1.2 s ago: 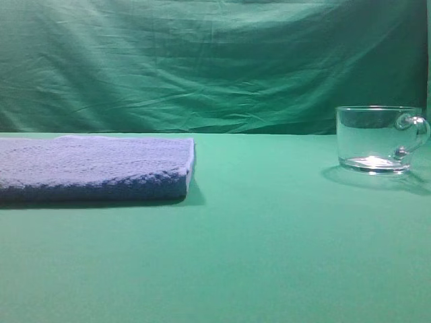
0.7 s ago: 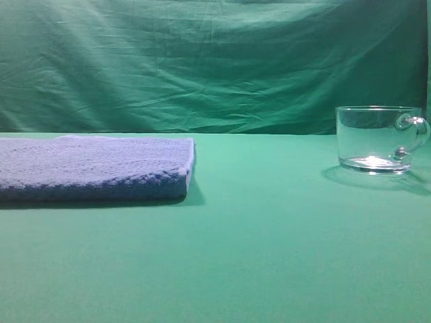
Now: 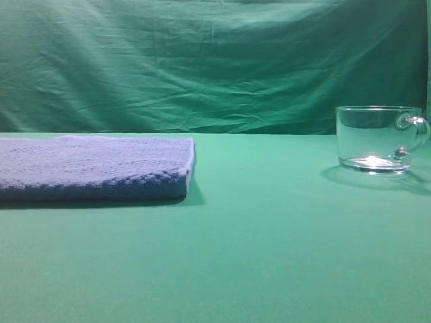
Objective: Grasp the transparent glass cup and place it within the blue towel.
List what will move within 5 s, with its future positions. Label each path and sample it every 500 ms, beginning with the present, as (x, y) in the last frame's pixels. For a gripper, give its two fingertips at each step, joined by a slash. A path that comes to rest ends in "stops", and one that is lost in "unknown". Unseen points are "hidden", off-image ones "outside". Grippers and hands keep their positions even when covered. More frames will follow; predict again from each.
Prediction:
transparent glass cup: (379, 139) (379, 139) (379, 139) (379, 139) (375, 139) (371, 138) (326, 116) (222, 68) (97, 89) (63, 127) (63, 127)
black robot gripper: outside outside outside outside outside (383, 155)/(414, 149) (357, 128)/(372, 125) (246, 71)/(259, 70) (115, 93)/(134, 90) (73, 129)/(104, 124) outside

